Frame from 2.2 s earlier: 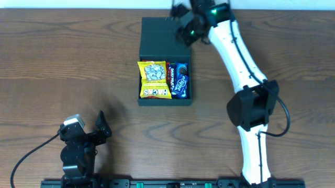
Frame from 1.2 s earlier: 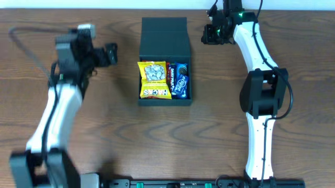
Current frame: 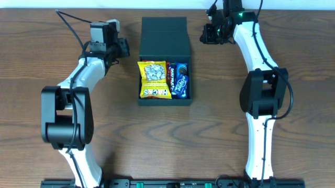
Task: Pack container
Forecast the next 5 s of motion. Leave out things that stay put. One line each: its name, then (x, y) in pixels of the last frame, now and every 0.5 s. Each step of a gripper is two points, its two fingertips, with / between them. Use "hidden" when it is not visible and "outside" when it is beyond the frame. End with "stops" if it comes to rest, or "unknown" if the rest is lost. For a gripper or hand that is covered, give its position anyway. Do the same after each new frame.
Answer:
dark green box with hinged lid: (165, 62) (165, 62) (165, 62) (167, 56) (168, 54) (167, 64) (166, 81) stops
left gripper: (129, 52)/(129, 55) (135, 55)/(135, 58) (141, 51)/(141, 53) (143, 42)/(143, 44) (144, 34)/(144, 36) (140, 34)/(140, 36) (140, 43)/(139, 45) (156, 74)/(154, 75) (157, 82)/(155, 84) stops
right gripper: (200, 39)/(200, 41) (196, 43)/(196, 45) (191, 49)/(191, 51) (193, 42)/(193, 44) (196, 37)/(196, 39) (198, 44)/(199, 46) (203, 44)/(204, 46) (220, 49)/(221, 52) (223, 76)/(225, 86) (193, 105)/(196, 114) (178, 109)/(180, 111)

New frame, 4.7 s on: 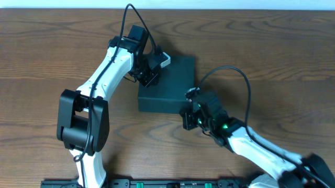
left gripper: (158, 83)/(156, 85) (159, 84)/(157, 86) (146, 102)/(144, 105) (143, 126)/(141, 129) (139, 136)/(137, 139) (123, 130)/(121, 134) (114, 125)/(113, 129) stops
right gripper: (180, 111)/(182, 113) (177, 107)/(179, 109) (209, 128)/(215, 148) (216, 138)/(224, 164) (211, 138)/(220, 164) (211, 138)/(220, 164) (211, 138)/(220, 164) (211, 138)/(220, 164) (215, 137)/(222, 163) (217, 137)/(222, 162) (214, 139)/(218, 163)

